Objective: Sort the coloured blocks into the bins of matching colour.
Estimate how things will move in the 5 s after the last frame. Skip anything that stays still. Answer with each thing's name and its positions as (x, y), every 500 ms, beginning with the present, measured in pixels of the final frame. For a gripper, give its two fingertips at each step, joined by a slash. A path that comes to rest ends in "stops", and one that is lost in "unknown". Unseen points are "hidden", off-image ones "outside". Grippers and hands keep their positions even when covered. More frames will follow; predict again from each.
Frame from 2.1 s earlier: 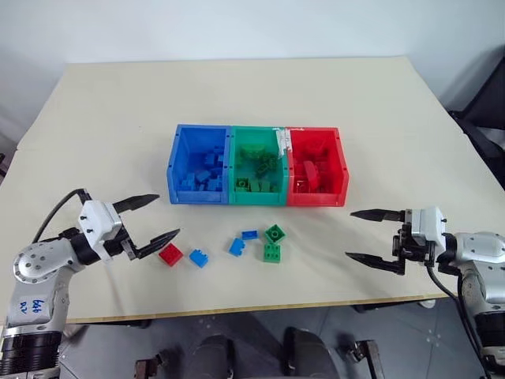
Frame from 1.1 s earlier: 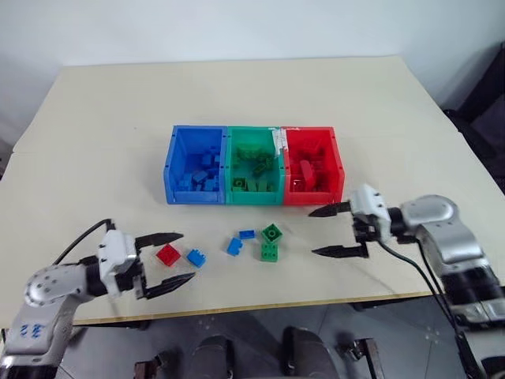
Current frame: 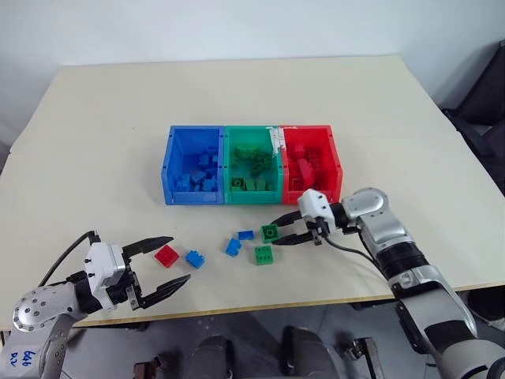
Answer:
green square block: (269, 232) (258, 164) (253, 172) (252, 173) (253, 173) (257, 173) (256, 173) (255, 173) stops
green square block: (264, 254) (261, 255) (263, 255) (263, 254) (263, 254) (263, 251) (257, 250) (256, 250) (254, 249) (252, 252) (253, 238)
left gripper: (174, 238)/(191, 275) (157, 225)/(180, 257) (168, 223)/(188, 256) (196, 225)/(205, 262) (186, 248)/(192, 290) (175, 253)/(184, 295) (175, 250)/(186, 292) (176, 248)/(187, 290) (177, 248)/(188, 290) (178, 247)/(189, 289) (178, 242)/(190, 282)
right gripper: (271, 223)/(271, 242) (267, 147)/(258, 167) (302, 158)/(289, 188) (361, 214)/(354, 251) (304, 228)/(305, 262) (271, 245)/(271, 258) (264, 243)/(267, 259) (258, 237)/(261, 261) (253, 236)/(255, 261) (246, 242)/(251, 265) (251, 230)/(252, 249)

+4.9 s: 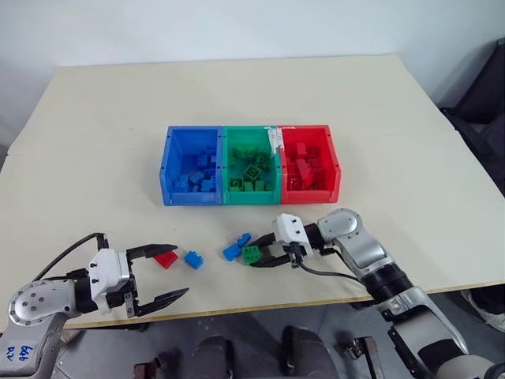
green square block: (252, 173) (246, 173) (247, 171) (249, 169) (255, 167) (258, 167) (260, 167) (260, 167) (260, 167) (250, 167) (260, 167)
green square block: (251, 254) (262, 175) (258, 179) (255, 182) (257, 184) (261, 184) (263, 184) (263, 184) (263, 184) (253, 184) (263, 184)
narrow blue block: (243, 239) (240, 239) (241, 239) (243, 239) (248, 238) (251, 238) (252, 236) (235, 209) (194, 148) (197, 176) (207, 174)
red square block: (165, 257) (161, 258) (163, 257) (165, 256) (170, 254) (174, 253) (175, 252) (175, 251) (174, 251) (166, 256) (174, 251)
left gripper: (178, 246)/(189, 288) (178, 223)/(196, 259) (173, 220)/(190, 256) (168, 217)/(184, 253) (204, 213)/(219, 247) (252, 220)/(265, 247) (255, 229)/(261, 241) (238, 201)/(243, 208) (194, 133)/(204, 142) (132, 173)/(157, 199) (134, 215)/(152, 250)
right gripper: (247, 246)/(250, 265) (267, 167)/(257, 186) (297, 187)/(288, 212) (327, 206)/(320, 239) (347, 220)/(339, 259) (348, 231)/(336, 273) (343, 233)/(330, 276) (345, 217)/(328, 258) (352, 193)/(328, 230) (327, 197)/(312, 238) (305, 214)/(303, 257)

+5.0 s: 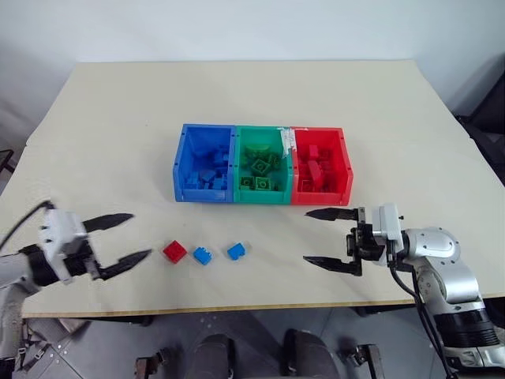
blue block: (236, 251) (234, 252) (235, 247) (240, 226) (219, 150) (210, 167) (213, 170) (213, 170) (210, 170) (213, 170) (215, 171)
blue block: (202, 255) (201, 256) hidden (201, 255) (202, 255) (197, 257) (199, 256) (200, 256) (199, 249) (205, 206) (208, 162)
left gripper: (134, 215)/(152, 250) (223, 231)/(234, 264) (232, 234)/(240, 253) (238, 220)/(245, 233) (213, 146)/(226, 156) (168, 167)/(188, 192) (119, 212)/(137, 241) (185, 223)/(182, 266) (204, 234)/(196, 268) (207, 196)/(207, 219) (203, 152)/(214, 166)
right gripper: (305, 214)/(303, 257) (335, 229)/(330, 270) (342, 239)/(335, 283) (337, 218)/(324, 258) (345, 183)/(320, 220) (325, 197)/(310, 237) (292, 213)/(291, 258) (309, 224)/(307, 266) (322, 229)/(316, 270) (326, 211)/(312, 250) (327, 186)/(307, 226)

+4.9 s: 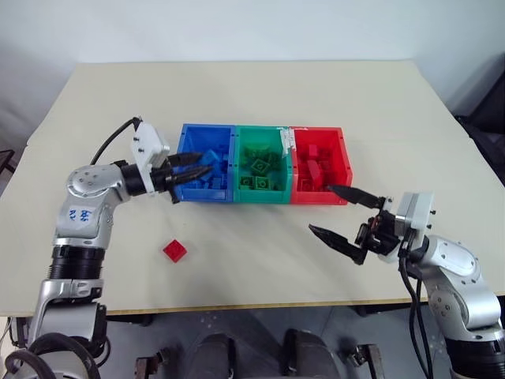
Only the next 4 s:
blue block: (209, 159) (204, 170) (203, 170) (203, 170) (204, 170) (209, 169) hidden hidden hidden
red square block: (174, 251) (170, 253) (169, 254) (170, 254) (169, 254) (183, 231) (275, 178) (315, 156) (300, 168)
left gripper: (203, 155)/(213, 167) (202, 140)/(218, 159) (114, 194)/(138, 226) (124, 235)/(142, 269) (162, 241)/(180, 268) (182, 222)/(196, 239) (271, 171)/(284, 186) (310, 143)/(321, 165) (279, 141)/(286, 179)
right gripper: (328, 186)/(309, 226) (320, 186)/(303, 227) (295, 205)/(291, 251) (287, 228)/(292, 275) (295, 234)/(300, 278) (310, 229)/(310, 273) (361, 202)/(335, 232) (386, 202)/(350, 227) (363, 199)/(334, 229)

